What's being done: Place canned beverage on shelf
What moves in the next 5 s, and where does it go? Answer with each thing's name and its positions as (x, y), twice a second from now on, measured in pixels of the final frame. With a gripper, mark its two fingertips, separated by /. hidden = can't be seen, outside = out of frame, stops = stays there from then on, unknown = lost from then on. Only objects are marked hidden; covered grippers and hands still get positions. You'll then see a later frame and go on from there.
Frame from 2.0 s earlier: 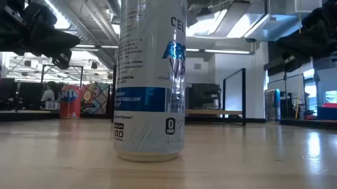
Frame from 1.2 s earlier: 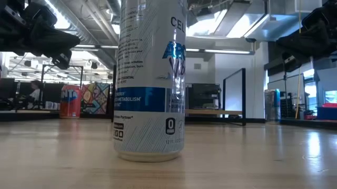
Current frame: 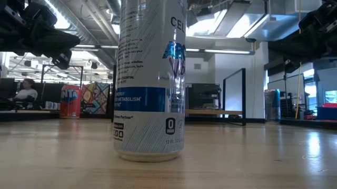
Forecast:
robot's left gripper: (79, 41)/(78, 40) (86, 16)/(86, 14) outside outside (162, 21)/(171, 9) (178, 45)/(186, 35) (174, 70)/(182, 63) (173, 86)/(180, 82) (173, 90)/(178, 87) (162, 52)/(166, 48) (147, 64)/(153, 61)
robot's right gripper: (270, 48)/(269, 49) (270, 23)/(270, 24) (266, 22)/(265, 23) (267, 3)/(266, 4) (267, 3)/(266, 4) (266, 7)/(265, 8) (265, 9)/(265, 10) (265, 12)/(264, 12) (264, 13)/(264, 14) (264, 16)/(264, 17) (263, 22)/(263, 23)

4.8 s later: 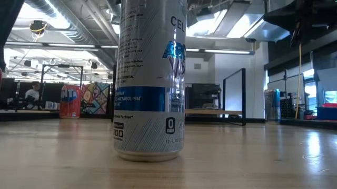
robot's left gripper: (150, 59)/(156, 57) (145, 72)/(151, 70) (143, 82)/(149, 80) (144, 76)/(151, 74) (148, 42)/(154, 38) (111, 18)/(117, 6) (66, 23)/(66, 8) (24, 48)/(7, 35) outside outside outside
robot's right gripper: (263, 18)/(263, 19) (263, 23)/(263, 23) (263, 23)/(263, 24) (263, 23)/(263, 24) (263, 23)/(263, 24) (263, 24)/(263, 24) (263, 26)/(263, 27) (263, 29)/(263, 29) stops

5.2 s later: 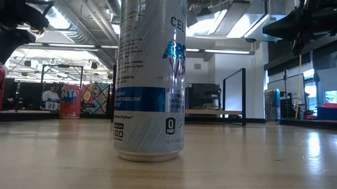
red Coca-Cola can: (0, 89) (0, 89) (0, 89) hidden (64, 74) (104, 90) (108, 96) (112, 97) stops
robot's left gripper: outside outside outside (3, 68)/outside (82, 57)/(65, 50) (117, 79)/(101, 74) (128, 76)/(104, 72) (128, 40)/(121, 25) (117, 26)/(133, 14) (110, 62)/(127, 54) (108, 78)/(124, 72)
robot's right gripper: (263, 31)/(263, 32) (263, 31)/(263, 32) (263, 31)/(263, 32) (263, 31)/(263, 32) (260, 34)/(260, 34) (257, 39)/(257, 40) stops

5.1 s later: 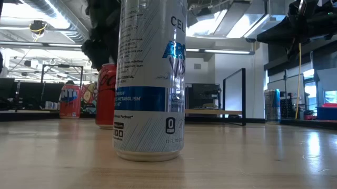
red Coca-Cola can: (112, 97) (126, 77) hidden hidden hidden hidden hidden hidden hidden hidden hidden
robot's left gripper: (108, 81)/(123, 75) (128, 68)/(133, 60) (144, 53)/(149, 47) (138, 75)/(142, 73) (137, 80)/(141, 77) (143, 68)/(147, 65) (154, 42)/(160, 31) (159, 33)/(163, 17) (154, 30)/(160, 18) stops
robot's right gripper: (257, 39)/(257, 40) (257, 39)/(257, 40) (257, 40)/(257, 40) (256, 40)/(256, 41) (256, 40)/(256, 41) (256, 40)/(256, 41) (254, 25)/(254, 26) (279, 11)/(279, 11) (334, 12)/(333, 13) outside outside

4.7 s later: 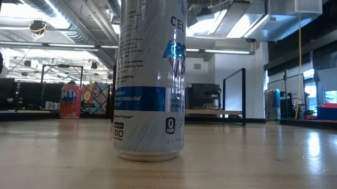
white Celsius can: hidden hidden hidden hidden (321, 69) (271, 80) (226, 90) (214, 92) stops
robot's left gripper: (155, 30)/(161, 17) (155, 30)/(161, 17) (155, 30)/(161, 17) (155, 30)/(161, 17) (147, 21)/(145, 1) (122, 34)/(113, 13) (118, 40)/(105, 23) (112, 38)/(98, 20) (98, 20)/(88, 2) stops
robot's right gripper: outside outside outside outside outside/(336, 46) (269, 45)/(259, 53) (220, 66)/(212, 70) (217, 47)/(213, 59) (203, 30)/(217, 38) (204, 29)/(221, 39) (206, 55)/(225, 61)

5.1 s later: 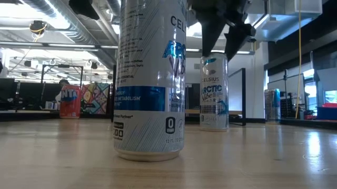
white Celsius can: (214, 92) (215, 92) (198, 74) (179, 68) hidden hidden hidden hidden hidden hidden hidden
robot's left gripper: (98, 19)/(90, 0) (99, 19)/(91, 2) (99, 19)/(90, 1) (99, 19)/(91, 1) (100, 20)/(94, 5) (101, 22)/(97, 8) (101, 22)/(97, 8) (101, 22)/(97, 8) (101, 21)/(97, 8) (108, 10)/outside (101, 6)/outside
robot's right gripper: (205, 58)/(224, 64) (209, 66)/(218, 69) (196, 47)/(203, 53) (182, 41)/(188, 45) (175, 60)/(181, 63) (172, 65)/(177, 67) (170, 70)/(176, 72) (165, 67)/(172, 70) (176, 51)/(182, 56) outside/(172, 3) (215, 0)/(210, 29)

